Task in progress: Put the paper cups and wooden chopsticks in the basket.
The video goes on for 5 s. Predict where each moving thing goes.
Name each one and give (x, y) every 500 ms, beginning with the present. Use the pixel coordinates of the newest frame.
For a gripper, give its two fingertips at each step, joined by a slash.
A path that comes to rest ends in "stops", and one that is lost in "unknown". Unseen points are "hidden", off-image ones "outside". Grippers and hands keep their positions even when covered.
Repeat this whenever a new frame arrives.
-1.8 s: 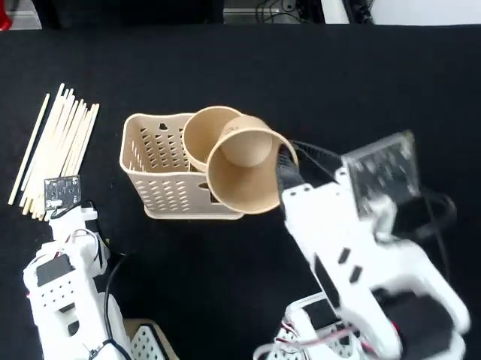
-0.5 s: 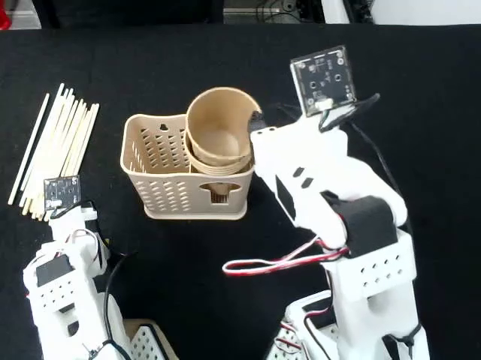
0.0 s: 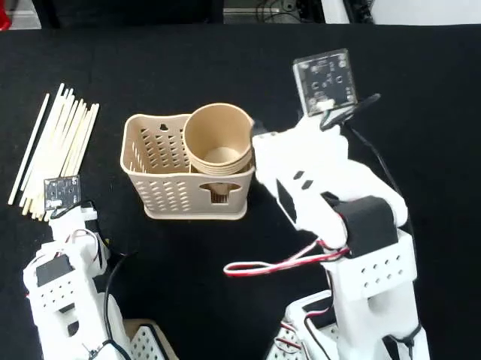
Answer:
wooden chopstick: (57, 156) (57, 156) (57, 156) (57, 156) (57, 156) (57, 156) (57, 156) (58, 153) (55, 150) (50, 140) (41, 135)
wooden chopstick: (63, 160) (63, 160) (63, 160) (63, 160) (63, 160) (63, 160) (63, 160) (62, 158) (56, 156) (48, 149) (38, 144)
wooden chopstick: (51, 144) (51, 144) (51, 144) (51, 144) (51, 144) (51, 144) (51, 144) (52, 144) (50, 143) (43, 137) (35, 134)
wooden chopstick: (53, 152) (53, 152) (53, 152) (53, 152) (53, 152) (53, 152) (53, 152) (54, 150) (51, 148) (44, 141) (36, 137)
wooden chopstick: (60, 159) (60, 159) (60, 159) (60, 159) (60, 159) (60, 159) (60, 159) (59, 157) (54, 154) (46, 147) (38, 143)
wooden chopstick: (55, 156) (55, 156) (55, 156) (55, 156) (55, 156) (55, 156) (55, 156) (56, 154) (52, 152) (45, 144) (36, 140)
wooden chopstick: (80, 160) (80, 160) (80, 160) (80, 160) (80, 160) (80, 160) (80, 160) (79, 162) (76, 167) (74, 171) (74, 171)
left gripper: (69, 214)/(78, 212) (69, 214)/(78, 212) (69, 214)/(78, 212) (67, 212)/(76, 210) (57, 198)/(69, 198) (32, 157)/(54, 161) (36, 140)/(69, 150) (44, 144)/(76, 156) (45, 143)/(65, 150) (42, 134)/(55, 139) (35, 127)/(45, 130)
right gripper: (256, 121)/(275, 112) (300, 168)/(310, 164) (299, 201)/(307, 198) (299, 205)/(306, 202) (305, 201)/(312, 199) (309, 197)/(316, 195) stops

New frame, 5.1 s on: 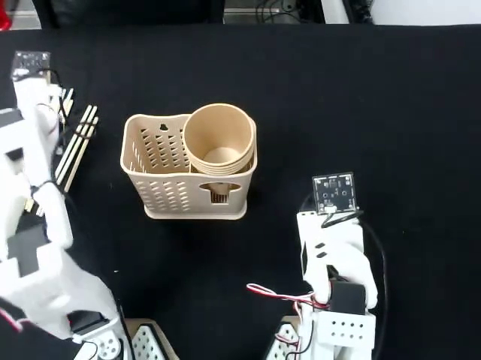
wooden chopstick: (39, 135) (29, 112) hidden hidden hidden (17, 86) (60, 87) (133, 112) (151, 142) (148, 163) (147, 172)
wooden chopstick: (36, 144) hidden hidden (113, 184) stops
wooden chopstick: (33, 133) hidden hidden (95, 133) (104, 132) (110, 131) stops
wooden chopstick: (35, 137) hidden hidden (104, 142) (109, 143) stops
wooden chopstick: (36, 142) hidden hidden (103, 161) (106, 164) stops
wooden chopstick: (35, 139) hidden hidden (36, 176) (64, 166) (85, 159) stops
left gripper: (33, 126)/(44, 129) (24, 114)/(33, 114) (14, 106)/(20, 103) (4, 97)/(7, 92) (0, 86)/(1, 80) (2, 79)/(9, 72) (57, 92)/(69, 86) (127, 120)/(146, 118) (107, 131)/(150, 134) (47, 126)/(88, 135) (35, 132)/(74, 144)

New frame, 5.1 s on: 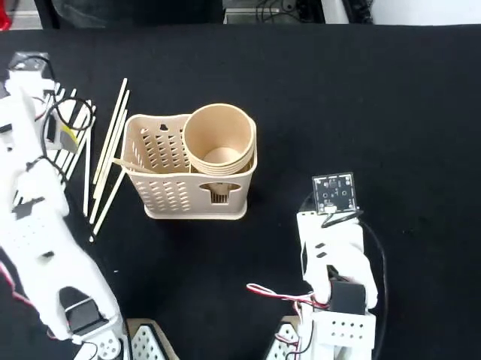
wooden chopstick: (62, 157) (63, 155) (57, 150) (48, 144) (43, 139) (40, 133) (34, 131) (26, 114) (20, 99) (22, 99) (45, 99)
wooden chopstick: (68, 160) (66, 157) (60, 155) (52, 154) (49, 154) (56, 160) (60, 164) (60, 163) (59, 161) (88, 144) (92, 141)
wooden chopstick: (69, 173) (68, 171) (62, 171) (55, 171) (53, 171) (53, 171) (53, 171) (53, 171) (53, 171) (62, 178) (63, 180)
left gripper: (38, 133)/(77, 146) (54, 138)/(74, 146) (52, 136)/(65, 141) (43, 132)/(54, 135) (38, 128)/(49, 131) (34, 121)/(44, 123) (28, 117)/(38, 119) (21, 109)/(31, 109) (17, 104)/(27, 102) (13, 87)/(22, 84) (42, 95)/(51, 91)

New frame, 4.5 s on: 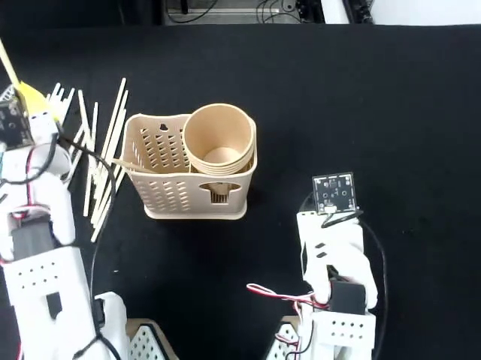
wooden chopstick: (23, 99) (46, 99) (70, 100) (106, 117) (141, 143) (147, 145) stops
wooden chopstick: (116, 187) (116, 187) (116, 187) (116, 187) (116, 187) (116, 187) (116, 187) (116, 187) (116, 187) (122, 187) (131, 187)
wooden chopstick: (90, 142) (93, 141) (95, 140) (96, 139) (96, 139) (96, 139) (96, 139) (96, 139) (98, 138) stops
wooden chopstick: (63, 178) (63, 180) (63, 182) (63, 183) (64, 183) (66, 183) (66, 183) (66, 183) (68, 185) (75, 188) (85, 191)
left gripper: (13, 85)/(22, 83) (44, 96)/(54, 92) (75, 107)/(85, 102) (98, 113)/(112, 108) (89, 114)/(109, 109) (47, 121)/(73, 109) (50, 123)/(83, 123) (47, 121)/(82, 120) (55, 125)/(90, 120) (61, 128)/(86, 124) (61, 129)/(74, 127)

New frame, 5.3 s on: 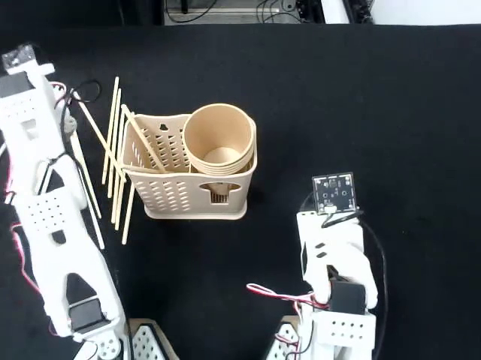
wooden chopstick: (48, 147) (48, 147) (48, 147) (48, 147) (48, 147) (48, 147) (48, 147) (48, 147) (54, 144) (44, 144) (34, 144)
wooden chopstick: (45, 155) (45, 155) (45, 155) (45, 155) (45, 155) (45, 155) (45, 155) (45, 155) (48, 153) (40, 152) (32, 152)
left gripper: (51, 126)/(62, 124) (27, 114)/(36, 114) (20, 103)/(29, 102) (30, 100)/(37, 97) (81, 133)/(90, 133) (27, 118)/(34, 115) (21, 129)/(38, 131) (21, 139)/(53, 144) (41, 144)/(62, 147) (34, 143)/(51, 146) (28, 143)/(40, 145)

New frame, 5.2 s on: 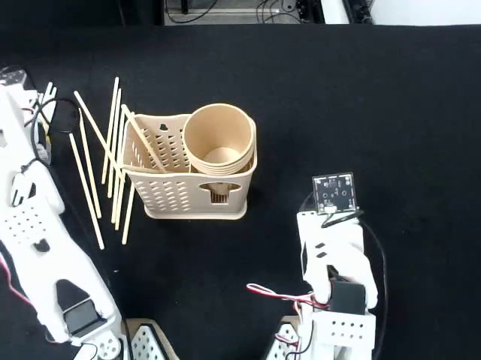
wooden chopstick: (29, 142) (26, 137) (24, 131) (27, 126) (28, 122) (43, 109) (105, 84) (121, 91) (167, 132) (164, 138) (158, 141)
wooden chopstick: (27, 150) (26, 145) (25, 140) (29, 135) (30, 127) (42, 107) (110, 94) (130, 110) (148, 140) stops
left gripper: (24, 140)/(35, 142) (22, 136)/(32, 137) (20, 132)/(30, 131) (22, 128)/(33, 125) (24, 125)/(35, 116) (36, 108)/(49, 94) (95, 80)/(108, 73) (120, 99)/(131, 93) (123, 109)/(145, 104) (83, 119)/(108, 117) (41, 128)/(68, 130)

